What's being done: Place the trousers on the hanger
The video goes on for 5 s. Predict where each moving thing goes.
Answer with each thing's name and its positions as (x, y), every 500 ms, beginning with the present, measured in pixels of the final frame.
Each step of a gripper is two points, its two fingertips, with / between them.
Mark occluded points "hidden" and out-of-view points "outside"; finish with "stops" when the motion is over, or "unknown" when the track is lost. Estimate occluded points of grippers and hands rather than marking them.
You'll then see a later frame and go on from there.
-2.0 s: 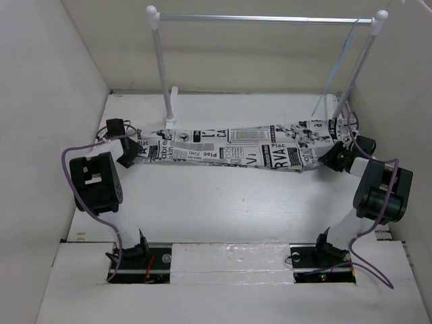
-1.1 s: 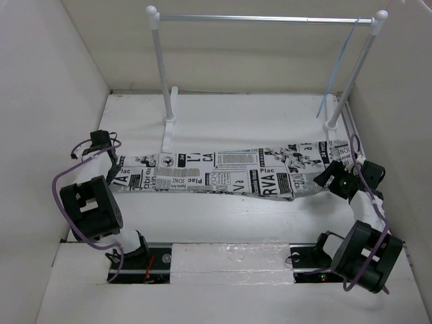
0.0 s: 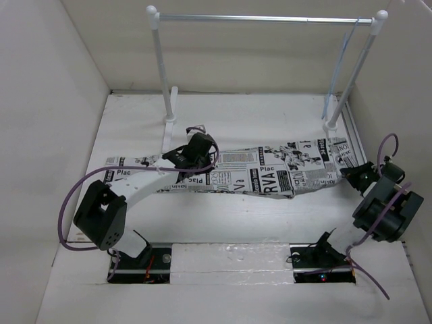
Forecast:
newspaper-print trousers: (234, 170) (226, 174) (225, 168) (229, 168) (208, 171) (188, 179) (181, 184) stops
robot's left gripper: (208, 167)/(210, 166) (206, 176)/(207, 176) (224, 193)/(226, 193) (250, 195)/(252, 195) (148, 124)/(150, 122) (95, 80)/(98, 78) (150, 155)/(154, 153) (142, 173)/(145, 170) (176, 145)/(179, 143) (178, 176)/(182, 174) (217, 146)/(219, 146)
robot's right gripper: (343, 170)/(343, 170) (305, 149)/(306, 149) (304, 118)/(306, 117) (302, 97)/(303, 97) (222, 107)/(223, 106) (134, 175)/(144, 161) (210, 163)/(210, 163) (246, 194)/(246, 194) (234, 158)/(234, 158) (244, 161)/(244, 161) (285, 66)/(285, 66)

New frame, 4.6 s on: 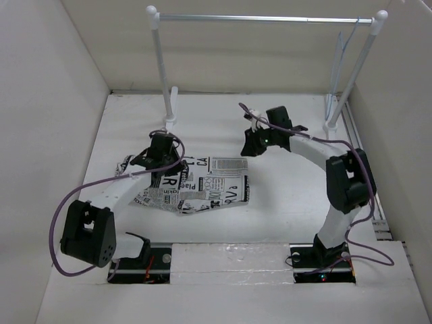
light blue wire hanger: (337, 69) (337, 69) (337, 69) (337, 69) (336, 69) (337, 58) (324, 62) (285, 118) (276, 130) (275, 136) (270, 148)
robot's left gripper: (181, 168)/(185, 166) (236, 148)/(239, 149) (239, 158)/(249, 160) (240, 161)/(249, 162) (240, 161)/(249, 163) (239, 161)/(250, 163) (253, 124)/(268, 127) (265, 110)/(279, 112) (261, 120)/(273, 120) (261, 118)/(268, 117) (261, 132)/(264, 132)
robot's right gripper: (240, 154)/(242, 153) (328, 48)/(346, 42) (336, 80)/(352, 78) (330, 79)/(340, 78) (327, 78)/(336, 77) (327, 77)/(327, 77) (318, 84)/(318, 84) (280, 135)/(280, 135) (268, 146)/(268, 146) (268, 151)/(268, 151) (268, 155)/(280, 151)

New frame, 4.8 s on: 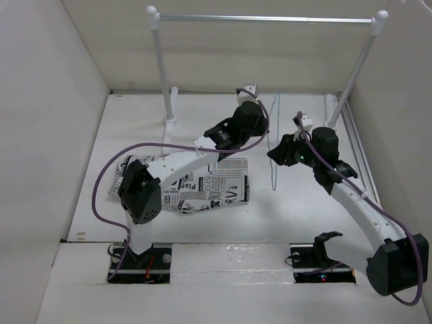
newspaper-print trousers: (184, 184) (184, 184) (184, 184) (184, 183) (184, 182) (203, 178) (231, 177) (233, 177) (233, 168) (239, 140) (237, 152)
light blue wire hanger: (274, 140) (263, 163) (252, 182) (250, 182) (250, 182) (240, 180) (227, 180) (230, 179) (234, 161) (234, 127) (227, 129)
robot's left gripper: (265, 122)/(268, 122) (252, 149)/(254, 149) (240, 165)/(242, 164) (237, 166)/(239, 165) (237, 166)/(239, 165) (226, 164)/(228, 164) (213, 165)/(215, 164) (227, 160)/(230, 160) (230, 147)/(233, 147) (223, 96)/(226, 96) (230, 109)/(233, 109)
robot's right gripper: (267, 153)/(273, 151) (274, 159)/(274, 159) (243, 180)/(247, 179) (240, 182)/(247, 180) (240, 179)/(245, 177) (261, 165)/(261, 165) (291, 167)/(291, 167) (287, 169)/(287, 169) (267, 152)/(280, 146) (235, 142)/(250, 131) (218, 152)/(228, 144)

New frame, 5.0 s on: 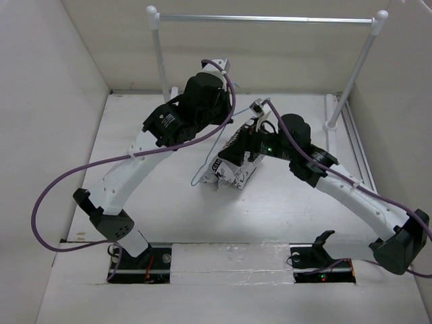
newspaper-print trousers: (236, 155) (240, 151) (239, 150) (247, 135) (304, 109) (305, 103) (305, 104) (307, 108) (316, 104) (315, 98) (314, 96)
light blue wire hanger: (226, 132) (231, 127) (232, 126) (257, 106) (310, 73) (317, 62) (322, 64) (327, 67) (334, 70) (332, 65) (332, 63)
robot's left gripper: (230, 109)/(233, 110) (232, 106)/(234, 106) (232, 105)/(235, 105) (229, 77)/(250, 77) (230, 85)/(250, 86) (229, 108)/(247, 109) (231, 113)/(248, 115) (232, 114)/(248, 116) (229, 114)/(249, 115) (220, 107)/(250, 109) (193, 127)/(223, 127)
robot's right gripper: (218, 153)/(228, 145) (207, 154)/(217, 146) (203, 152)/(204, 152) (228, 129)/(229, 129) (282, 89)/(282, 89) (282, 74)/(282, 74) (287, 71)/(287, 71) (297, 77)/(297, 78) (309, 77)/(315, 81) (352, 85)/(374, 94) (286, 118)/(306, 110)

